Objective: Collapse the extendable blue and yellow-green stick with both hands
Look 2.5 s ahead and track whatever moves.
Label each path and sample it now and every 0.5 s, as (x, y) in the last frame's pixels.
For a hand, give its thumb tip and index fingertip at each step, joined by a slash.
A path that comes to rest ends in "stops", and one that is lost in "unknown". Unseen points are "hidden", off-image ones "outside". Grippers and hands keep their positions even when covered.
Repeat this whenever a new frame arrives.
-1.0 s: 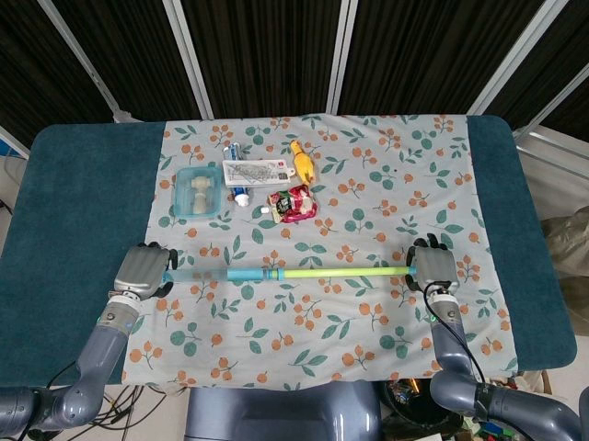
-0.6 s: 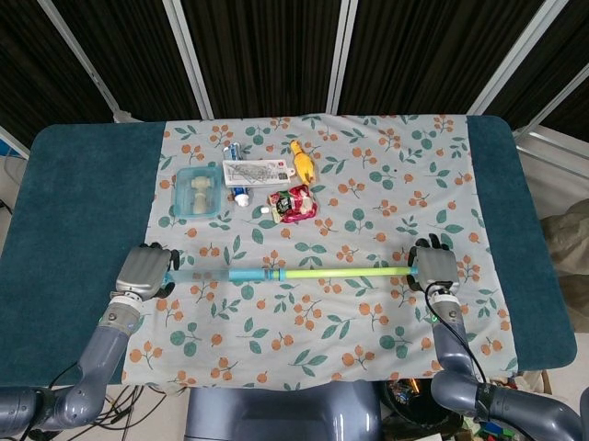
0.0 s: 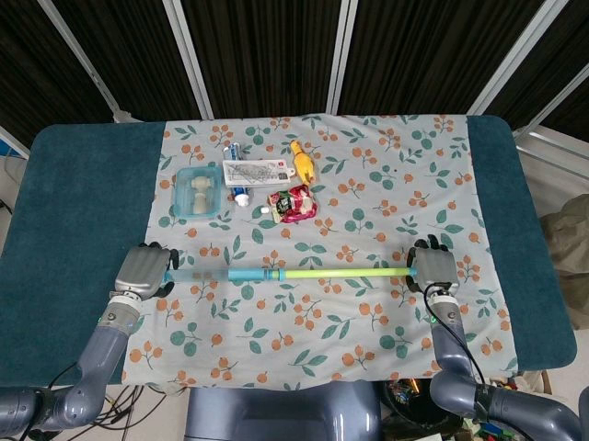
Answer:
blue and yellow-green extendable stick: (292, 274) (291, 274) (290, 276) (296, 277) (299, 276) (303, 278)
left robot hand: (172, 283)/(176, 267) (178, 282)/(181, 267) (200, 285)/(202, 269) (213, 286)/(216, 271) (216, 288)/(221, 263) (193, 292)/(200, 243)
right robot hand: (408, 277)/(410, 266) (397, 277)/(398, 266) (374, 279)/(373, 269) (367, 282)/(367, 272) (370, 282)/(368, 267) (391, 290)/(387, 244)

